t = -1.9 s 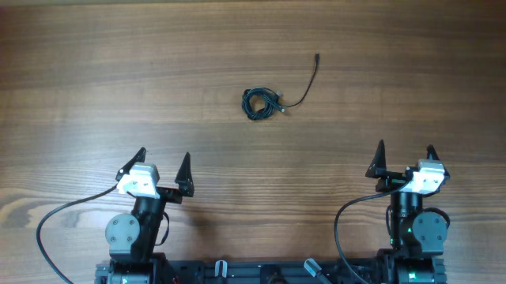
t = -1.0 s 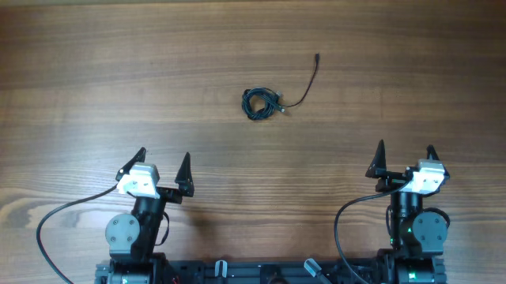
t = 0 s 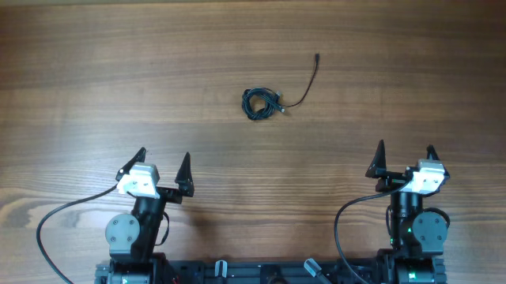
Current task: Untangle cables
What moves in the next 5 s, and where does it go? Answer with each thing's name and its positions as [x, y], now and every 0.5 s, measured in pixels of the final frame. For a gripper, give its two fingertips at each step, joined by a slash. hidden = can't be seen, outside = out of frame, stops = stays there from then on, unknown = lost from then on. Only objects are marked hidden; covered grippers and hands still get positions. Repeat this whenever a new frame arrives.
robot's left gripper: [145, 148]/[186, 153] [145, 148]/[186, 153] [146, 146]/[187, 153] [143, 143]/[186, 150] [144, 137]/[188, 147] [156, 117]/[196, 128] [166, 116]/[202, 126] [173, 117]/[208, 129] [170, 112]/[201, 114] [185, 107]/[214, 106] [184, 97]/[222, 94]

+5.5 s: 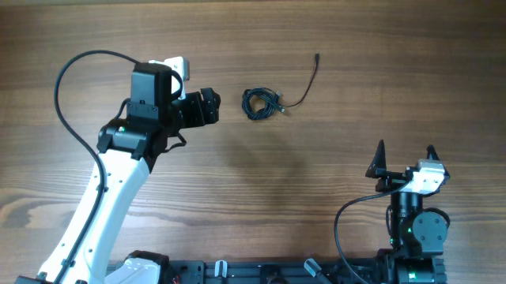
tangled black cable bundle: [266, 101] [266, 101] [266, 101] [266, 101] [266, 101] [266, 101] [266, 101] [266, 102] [263, 104] [266, 109] [268, 115]
robot's left gripper: [186, 102]/[219, 99] [194, 96]/[229, 94] [194, 98]/[230, 95] [205, 103]/[238, 102] [223, 103]/[256, 104] [228, 105]/[255, 106] [237, 99]/[259, 102] [249, 103]/[251, 103] [245, 106]/[246, 106] [249, 101]/[250, 101] [245, 111]/[246, 111]

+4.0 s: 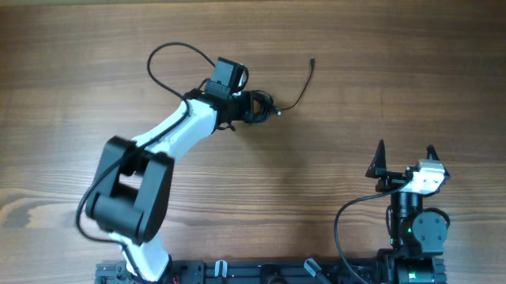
tangled black cable bundle: [263, 104] [266, 109] [268, 115] [268, 123] [268, 134] [268, 145] [272, 152] [277, 157] [285, 141] [290, 130] [293, 125]
robot's left gripper: [245, 106]/[246, 106] [249, 101]/[250, 101] [245, 111]/[246, 111] [253, 118]/[254, 119] [259, 125]/[260, 126] [257, 135]/[257, 135] [265, 142]/[265, 143] [274, 150]/[274, 150] [264, 130]/[276, 141] [218, 114]/[256, 114] [206, 128]/[242, 113]
robot's right gripper: [381, 142]/[427, 146] [381, 142]/[427, 146] [381, 142]/[427, 146] [353, 147]/[375, 149] [336, 147]/[356, 153] [313, 146]/[326, 144] [290, 154]/[296, 148] [287, 152]/[290, 148] [291, 137]/[291, 137] [302, 120]/[302, 121] [304, 119]/[304, 119]

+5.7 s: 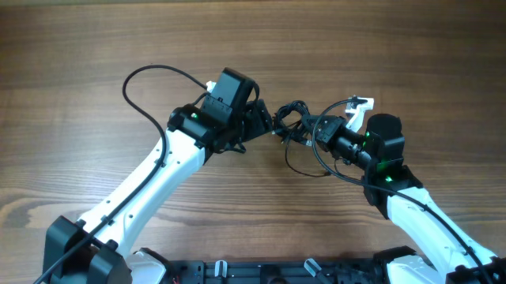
tangled black cable bundle: [293, 126] [289, 129] [286, 132] [281, 133] [269, 130] [227, 128] [226, 127] [228, 127] [232, 126] [242, 118] [258, 123]
robot's left gripper: [244, 131]/[271, 119] [259, 125]/[277, 118] [270, 123]/[270, 123] [265, 121]/[265, 121] [260, 116]/[260, 116] [251, 113]/[256, 114] [196, 99]/[213, 100] [217, 102]/[230, 110] [226, 107]/[227, 108] [227, 104]/[227, 103] [243, 118]/[244, 118]
robot's right gripper: [304, 118]/[304, 119] [294, 120]/[294, 120] [289, 127]/[289, 127] [288, 129]/[291, 131] [295, 130]/[301, 134] [296, 131]/[308, 140] [296, 136]/[310, 146] [296, 136]/[310, 146] [295, 137]/[308, 147] [287, 141]/[298, 144] [287, 144]/[304, 132]

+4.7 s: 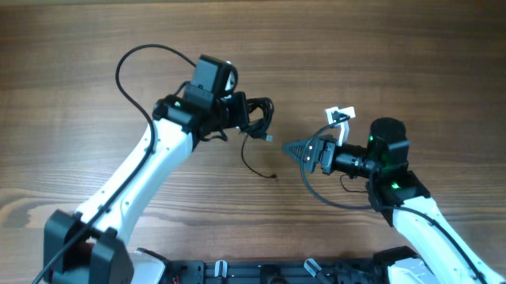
tangled black cable bundle: [258, 120] [259, 126] [259, 116] [262, 115] [269, 128] [273, 133] [279, 129] [273, 122] [273, 120] [281, 127] [289, 131]
robot's left gripper: [243, 111]/[244, 111] [242, 118]/[243, 117] [243, 110]/[244, 109] [241, 101]/[242, 101] [261, 111]/[261, 112] [271, 119]/[271, 119] [272, 110]/[272, 110] [254, 98]/[254, 98] [258, 98]/[259, 98] [274, 108]/[274, 108] [288, 115]/[288, 116]
robot's right gripper: [285, 147]/[297, 143] [289, 142]/[308, 128] [293, 138]/[302, 140] [291, 128]/[299, 136] [291, 128]/[299, 131] [293, 127]/[297, 128] [300, 121]/[300, 121] [326, 106]/[328, 106] [297, 127]/[300, 125] [296, 120]/[300, 120] [302, 128]/[303, 129]

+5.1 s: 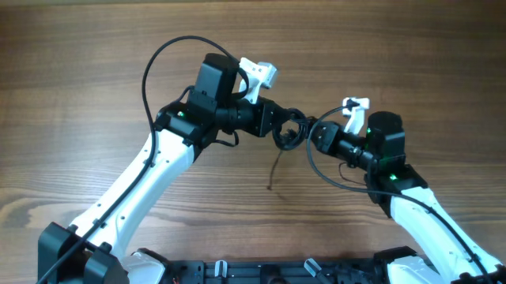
tangled black cable bundle: [290, 132] [294, 136] [270, 114] [286, 137] [286, 141] [286, 143] [291, 136] [298, 125] [303, 118] [303, 119] [297, 118]
robot's left gripper: [286, 114]/[287, 115] [286, 114]/[286, 114] [256, 95]/[256, 95] [277, 118]/[277, 118] [278, 123]/[279, 123] [282, 127]/[282, 127] [279, 119]/[286, 127] [251, 110]/[283, 112] [255, 115]/[280, 107] [278, 115]/[295, 111] [279, 106]/[279, 106]
robot's right gripper: [308, 125]/[309, 126] [341, 124]/[348, 131] [318, 115]/[336, 119] [307, 136]/[318, 125] [296, 146]/[306, 131] [289, 149]/[293, 143] [294, 132]/[294, 132] [303, 115]/[303, 116] [306, 114]/[306, 115] [306, 116]/[306, 116] [303, 118]/[318, 127]

